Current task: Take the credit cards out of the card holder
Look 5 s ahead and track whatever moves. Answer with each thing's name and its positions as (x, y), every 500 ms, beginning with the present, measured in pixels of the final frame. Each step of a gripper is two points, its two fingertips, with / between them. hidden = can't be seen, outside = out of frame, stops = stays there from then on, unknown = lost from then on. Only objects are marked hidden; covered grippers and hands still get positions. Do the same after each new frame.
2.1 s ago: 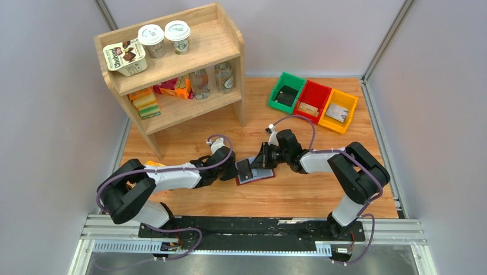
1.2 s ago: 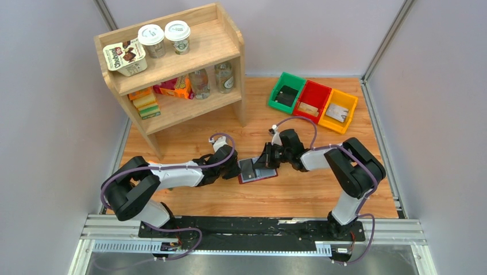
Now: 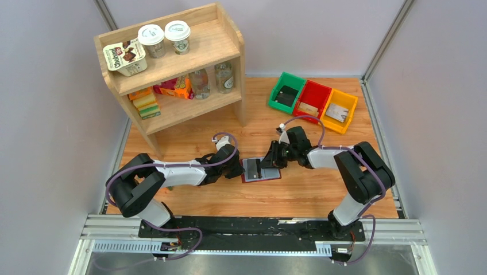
black credit card: (253, 169) (253, 169) (258, 167) (266, 164) (271, 151) (275, 138) (281, 110) hidden hidden hidden hidden
robot's left gripper: (244, 171)/(244, 171) (244, 171)/(244, 171) (244, 171)/(244, 171) (244, 171)/(244, 171) (239, 173)/(242, 172) (214, 158)/(230, 155) (152, 143)/(174, 138) (140, 153)/(162, 148) stops
robot's right gripper: (260, 165)/(262, 166) (258, 166)/(260, 167) (260, 165)/(260, 165) (271, 161)/(271, 161) (273, 158)/(273, 158) (281, 136)/(281, 136) (292, 95)/(292, 95) (291, 84)/(291, 84) (290, 87)/(290, 87) (286, 92)/(287, 95) (281, 90)/(285, 99)

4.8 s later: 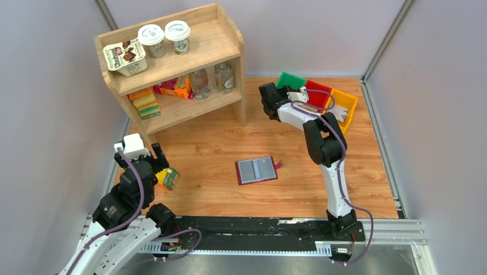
robot's left gripper: (138, 154)/(160, 148) (142, 153)/(164, 148) (146, 153)/(169, 150) (148, 153)/(171, 150) (159, 152)/(182, 151) (195, 157)/(214, 157) (220, 163)/(236, 162) (239, 169)/(244, 169) (245, 174)/(250, 174) stops
robot's right gripper: (281, 91)/(284, 99) (284, 93)/(293, 103) (265, 134)/(282, 136) (245, 172)/(262, 166) (243, 182)/(258, 174) (246, 179)/(257, 174) (250, 175)/(256, 174) (251, 175)/(255, 174) (255, 173)/(260, 173) (274, 165)/(285, 164) (258, 159)/(262, 159)

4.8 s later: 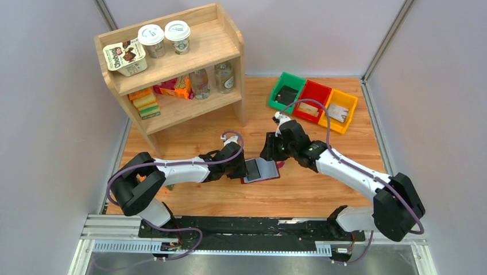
black credit card: (252, 169) (252, 169) (252, 169) (252, 169) (251, 169) (250, 169) (251, 168) (257, 166) (260, 161) (258, 154) (251, 158)
robot's left gripper: (245, 174)/(249, 174) (245, 174)/(248, 174) (245, 175)/(248, 174) (245, 175)/(248, 174) (244, 175)/(247, 174) (244, 175)/(247, 174) (239, 176)/(243, 175) (239, 176)/(242, 175) (231, 176)/(243, 175) (225, 155)/(240, 149) (228, 151)/(241, 144)
robot's right gripper: (261, 155)/(268, 154) (259, 166)/(261, 166) (257, 167)/(258, 167) (256, 167)/(257, 168) (253, 166)/(254, 166) (248, 170)/(250, 170) (249, 168)/(250, 169) (257, 165)/(257, 165) (265, 161)/(265, 161) (260, 156)/(260, 156) (253, 162)/(253, 162)

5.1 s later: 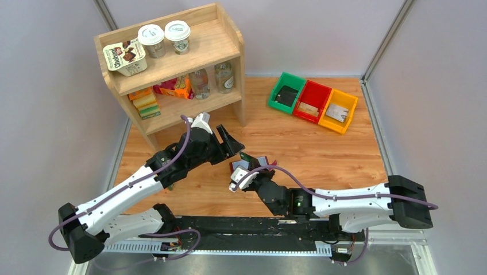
black credit card: (249, 160) (246, 156) (244, 152) (250, 145) (253, 141) (258, 133) (278, 101) (286, 95) stops
robot's left gripper: (230, 153)/(243, 146) (241, 152)/(241, 152) (238, 145)/(238, 145) (244, 138)/(244, 138) (247, 135)/(247, 135) (228, 134)/(238, 132) (197, 133)/(216, 136) (191, 140)/(210, 147) stops
robot's right gripper: (251, 162)/(251, 162) (248, 163)/(248, 163) (248, 165)/(267, 149) (264, 146)/(273, 147) (256, 145)/(256, 146) (259, 138)/(259, 138) (283, 105)/(283, 105) (290, 92)/(290, 92) (283, 94)/(283, 95) (284, 98)/(289, 101) (289, 100)/(300, 105)

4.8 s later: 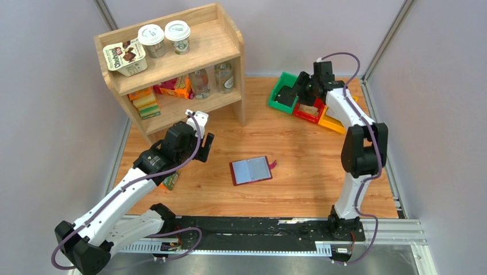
robot's left gripper: (190, 141)/(209, 148) (202, 148)/(218, 153) (220, 161)/(235, 162) (229, 170)/(238, 170) (232, 176)/(240, 175) (234, 176)/(240, 175) (234, 176)/(241, 175) (235, 177)/(241, 176) (228, 177)/(235, 176) (236, 173)/(242, 172) (239, 173)/(241, 173)
robot's right gripper: (288, 95)/(298, 100) (265, 135)/(276, 136) (256, 168)/(268, 167) (257, 171)/(269, 170) (259, 172)/(266, 171) (252, 173)/(264, 171) (250, 171)/(263, 169) (245, 168)/(264, 164) (250, 163)/(263, 161) (249, 165)/(254, 166) (250, 167)/(252, 168)

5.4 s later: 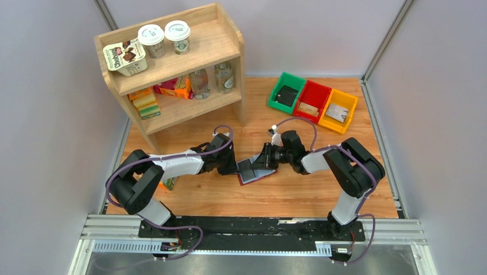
black credit card: (247, 169) (249, 169) (252, 169) (252, 169) (252, 170) (252, 169) (255, 165) (259, 160) (263, 153) (253, 151) (247, 153)
robot's left gripper: (239, 173)/(239, 173) (239, 173)/(239, 173) (240, 173)/(241, 173) (246, 166)/(248, 166) (245, 170)/(245, 170) (245, 170)/(245, 170) (245, 170)/(245, 170) (244, 170)/(244, 170) (234, 161)/(246, 159) (223, 143)/(235, 138) (232, 144)/(242, 138)
robot's right gripper: (250, 167)/(251, 167) (253, 165)/(253, 165) (258, 166)/(258, 166) (257, 167)/(258, 167) (254, 167)/(255, 167) (248, 168)/(250, 169) (252, 166)/(253, 166) (259, 162)/(259, 162) (264, 153)/(264, 153) (257, 151)/(257, 151) (248, 156)/(248, 156)

